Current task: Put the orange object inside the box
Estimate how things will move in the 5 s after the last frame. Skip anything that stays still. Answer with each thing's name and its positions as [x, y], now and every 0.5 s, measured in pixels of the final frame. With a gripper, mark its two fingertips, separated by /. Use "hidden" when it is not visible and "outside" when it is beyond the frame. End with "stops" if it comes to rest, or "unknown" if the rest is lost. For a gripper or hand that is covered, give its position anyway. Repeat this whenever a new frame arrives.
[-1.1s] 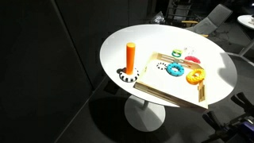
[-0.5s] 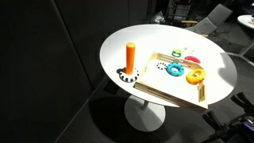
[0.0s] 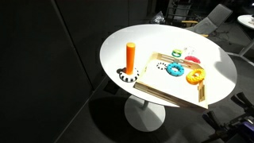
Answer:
red ring: [192, 60] [192, 60] [192, 60] [192, 60] [192, 60] [192, 60] [192, 60] [192, 60] [192, 60] [190, 53] [188, 47]
gripper: outside outside/[248, 13] [236, 25]/[225, 27] [235, 26]/[225, 27] [220, 35]/[210, 38] [210, 47]/[201, 50] [208, 53]/[199, 57] [204, 56]/[196, 60] [200, 57]/[193, 61] [197, 58]/[194, 59] [192, 46]/[189, 47]

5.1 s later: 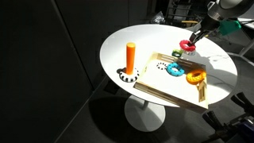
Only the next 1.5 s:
red ring: [187, 46] [176, 52] [165, 66] [162, 68]
gripper: [191, 45]/[188, 46] [182, 45]/[180, 46] [195, 42]/[191, 41] [210, 33]/[207, 31]

